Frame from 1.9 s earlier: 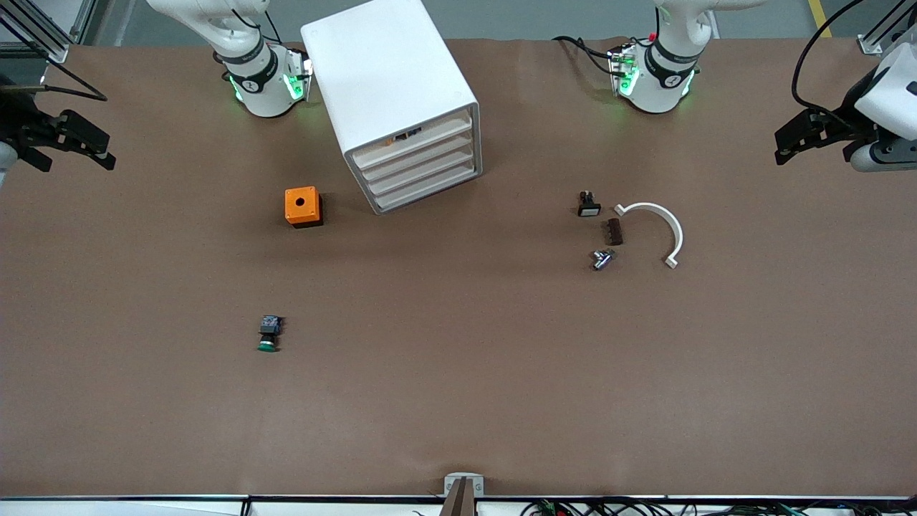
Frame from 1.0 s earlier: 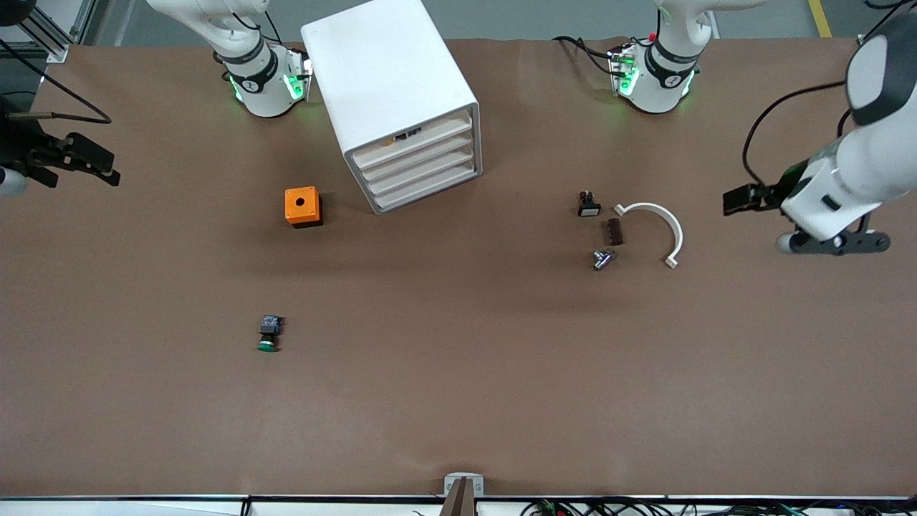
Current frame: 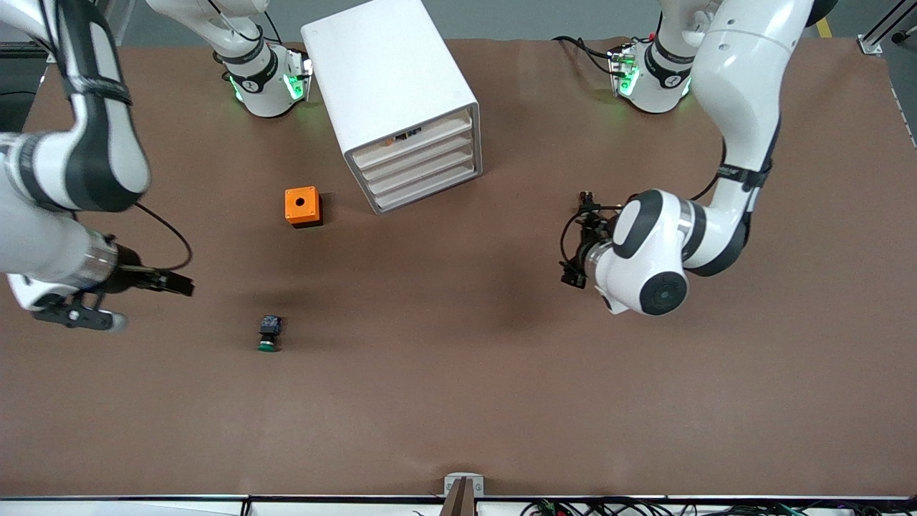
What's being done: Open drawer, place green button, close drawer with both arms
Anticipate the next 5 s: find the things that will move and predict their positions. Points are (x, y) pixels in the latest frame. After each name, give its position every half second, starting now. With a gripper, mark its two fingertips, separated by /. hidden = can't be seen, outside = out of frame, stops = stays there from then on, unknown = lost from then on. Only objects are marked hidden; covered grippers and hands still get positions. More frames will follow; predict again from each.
green push button: (269, 333) (269, 333) (269, 333) (269, 333) (269, 333) (270, 333) (280, 324) (316, 292) (352, 260) (394, 237) (422, 234)
white drawer: (401, 130) (401, 130) (401, 130) (401, 130) (401, 130) (402, 132) (407, 145) (419, 174) (431, 202) stops
robot's left gripper: (563, 261)/(578, 223) (498, 243)/(498, 208) (455, 205)/(451, 182) (440, 186)/(436, 168) (432, 173)/(429, 164) (429, 168)/(427, 160) (434, 180)/(433, 176) (453, 231)/(452, 227) (459, 262)/(456, 250) (503, 317)/(493, 283) (537, 336)/(531, 297)
robot's right gripper: (146, 284)/(189, 291) (215, 309)/(253, 318) (241, 312)/(276, 320) (253, 314)/(288, 323) (252, 321)/(287, 330) (260, 323)/(286, 330) (265, 325)/(280, 329) (266, 294)/(281, 302) (349, 247)/(362, 259) (403, 221)/(414, 234) (426, 224)/(434, 238)

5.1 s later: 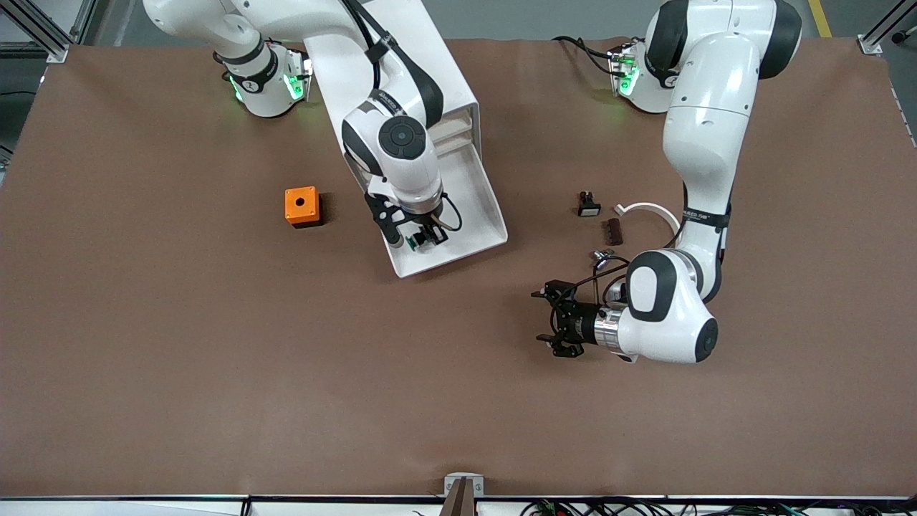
green push button: (426, 235) (440, 239) (443, 239) (442, 237) (439, 227) (436, 214) (430, 196) (420, 177) hidden hidden hidden
white drawer: (433, 208) (433, 208) (433, 208) (432, 205) (429, 195) (425, 183) (419, 166) (410, 147) (403, 134) stops
robot's left gripper: (538, 335)/(533, 296) (527, 330)/(535, 290) (485, 301)/(506, 268) (446, 268)/(471, 240) (440, 262)/(465, 234) (438, 235)/(464, 209) (433, 218)/(459, 193) (423, 201)/(450, 177) (416, 188)/(443, 163) stops
robot's right gripper: (428, 225)/(436, 239) (446, 227)/(454, 243) (422, 224)/(448, 253) (281, 256)/(326, 269) (151, 261)/(201, 262) (84, 223)/(139, 222) (86, 227)/(140, 226) (73, 229)/(127, 229) (73, 218)/(128, 218) (69, 201)/(125, 201) (56, 180)/(113, 180)

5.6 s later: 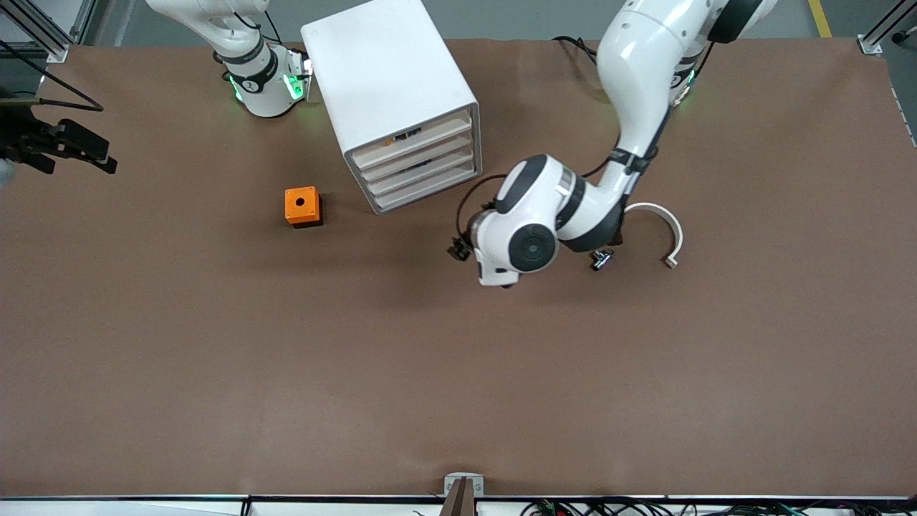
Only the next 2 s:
robot's left gripper: (454, 238)/(480, 208) (565, 288)/(596, 254) (689, 267)/(732, 239) (753, 218)/(807, 200) (756, 170)/(813, 161)

